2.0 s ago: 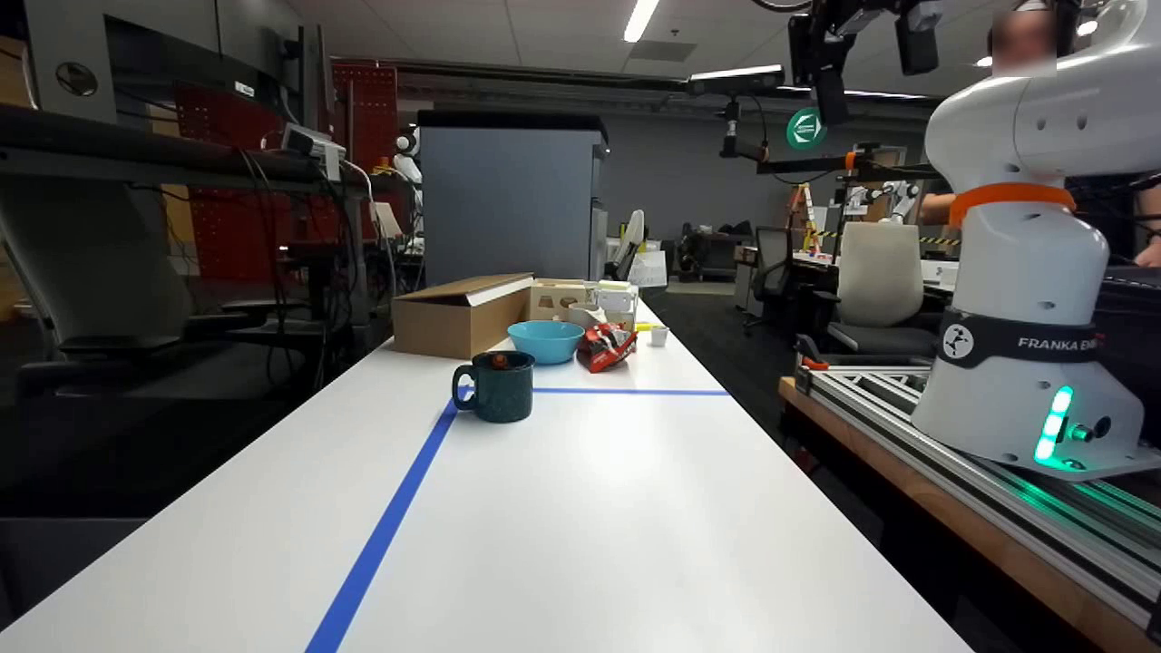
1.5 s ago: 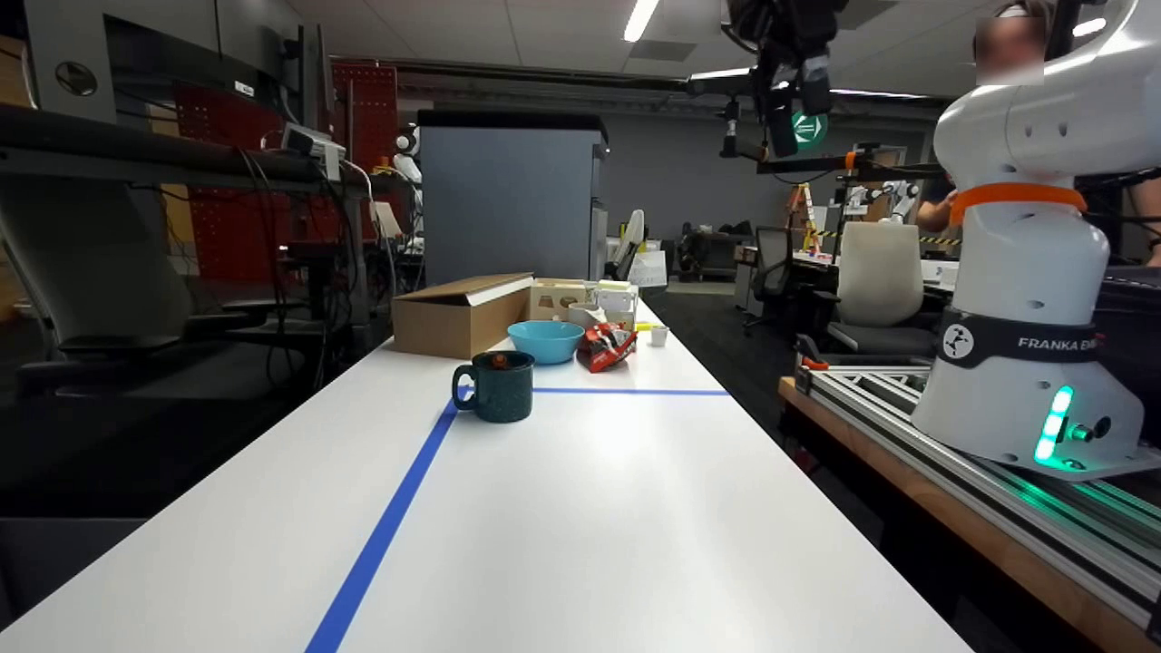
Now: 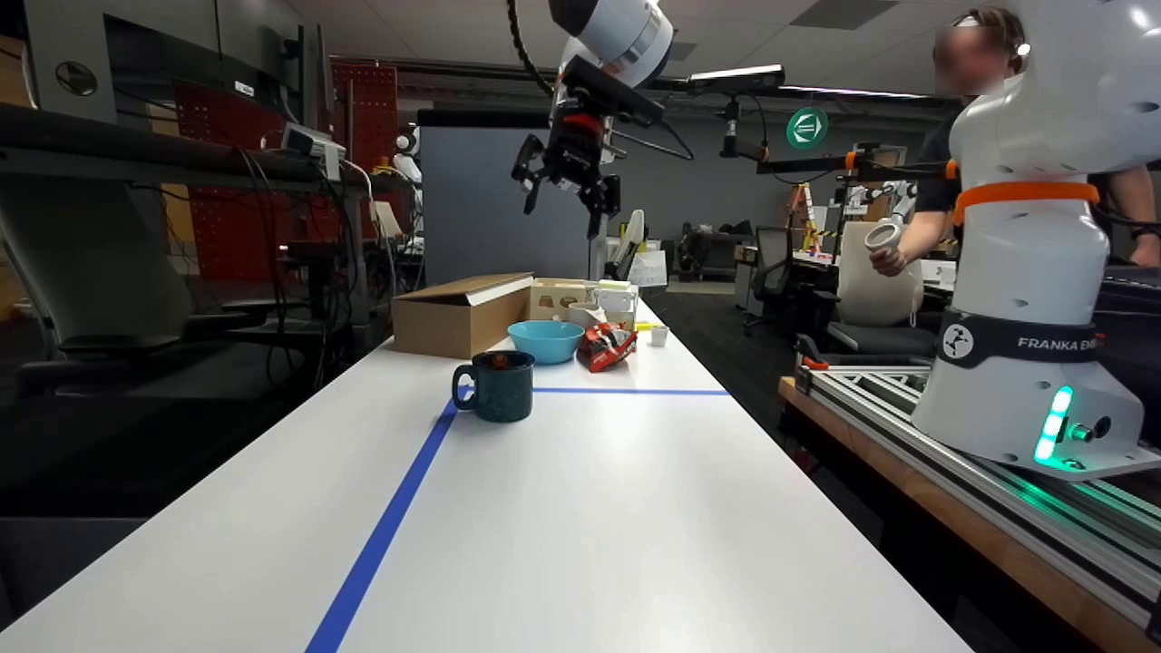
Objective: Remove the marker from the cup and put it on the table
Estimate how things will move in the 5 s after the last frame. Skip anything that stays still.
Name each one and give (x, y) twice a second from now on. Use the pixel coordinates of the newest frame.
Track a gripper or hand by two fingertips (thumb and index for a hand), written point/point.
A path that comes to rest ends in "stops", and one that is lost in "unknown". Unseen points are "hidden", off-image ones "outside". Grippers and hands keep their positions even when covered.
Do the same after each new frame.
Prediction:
human hand holding controller: (883, 252)/(871, 258) (882, 264)/(869, 270) (881, 277)/(867, 283) (876, 291)/(861, 297) (865, 302)/(850, 308) (857, 308)/(842, 313) (858, 313)/(843, 318) (871, 291)/(857, 297) (889, 248)/(875, 253) (896, 238)/(882, 243) (896, 229)/(882, 232)
gripper: (592, 238)/(534, 215) (567, 258)/(508, 240) (544, 276)/(485, 262) (543, 305)/(486, 294) (559, 334)/(505, 326) (550, 341)/(498, 332) (534, 341)/(483, 330) (521, 354)/(469, 343) (520, 353)/(468, 342) (527, 357)/(476, 346) (536, 355)/(498, 347)

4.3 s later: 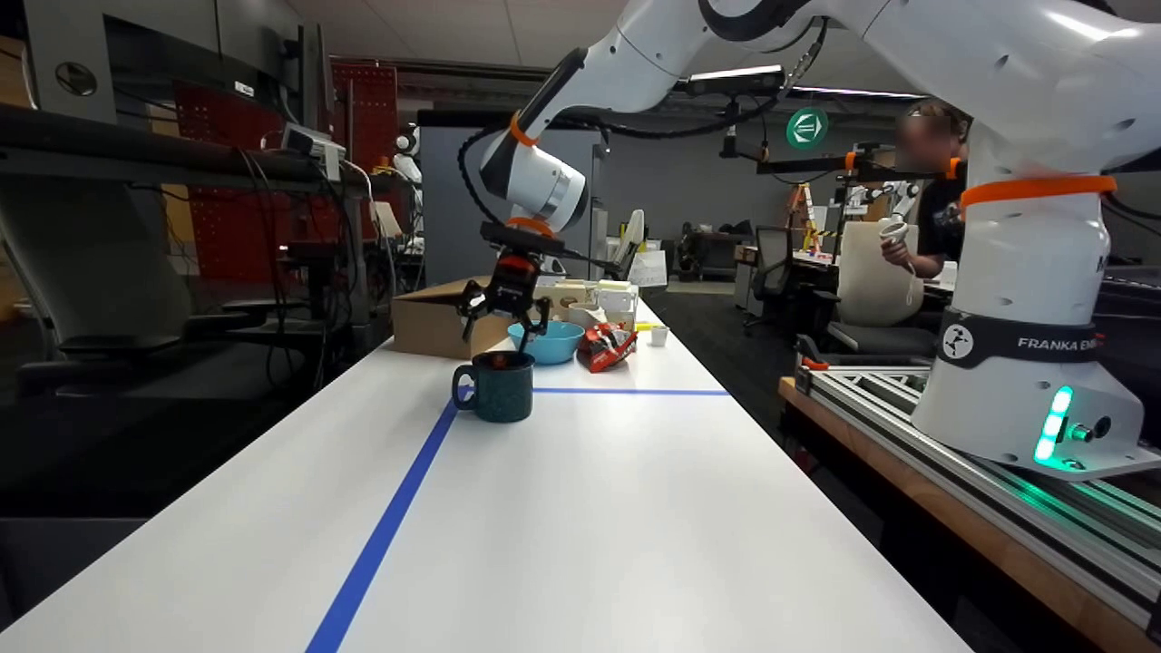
marker with orange-red cap: (502, 383) (505, 383) (506, 383) (506, 383) (506, 383) (503, 383) (496, 368) (467, 346) (411, 351) (401, 387) (432, 437)
human hand holding controller: (896, 241)/(882, 247) (896, 232)/(882, 236) (898, 234)/(883, 239) (898, 249)/(883, 254) (893, 256)/(878, 261) (895, 252)/(881, 257) (908, 226)/(893, 232) (921, 203)/(907, 210) outside outside outside
gripper: (521, 354)/(469, 343) (538, 357)/(490, 347) (525, 349)/(507, 345) (519, 355)/(500, 351) (518, 369)/(495, 365) (512, 377)/(497, 374) (504, 370)/(493, 368) (484, 321)/(472, 319) (414, 311)/(398, 309) (412, 402)/(395, 405) (450, 437)/(435, 442)

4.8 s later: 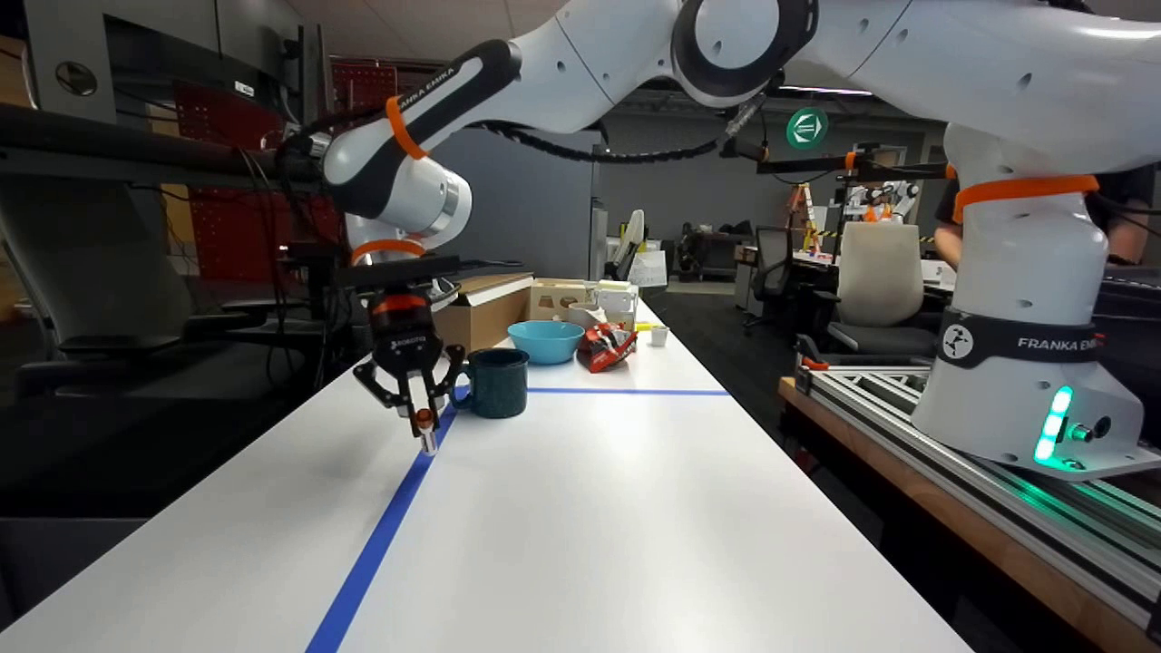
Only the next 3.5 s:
marker with orange-red cap: (426, 430) (439, 447) (452, 464) (464, 481) stops
gripper: (439, 430)/(423, 434) (457, 440)/(442, 446) (472, 462)/(458, 470) (480, 459)/(440, 480) (454, 396)/(382, 421) (427, 331)/(350, 344) (429, 265)/(351, 267) (457, 241)/(390, 238)

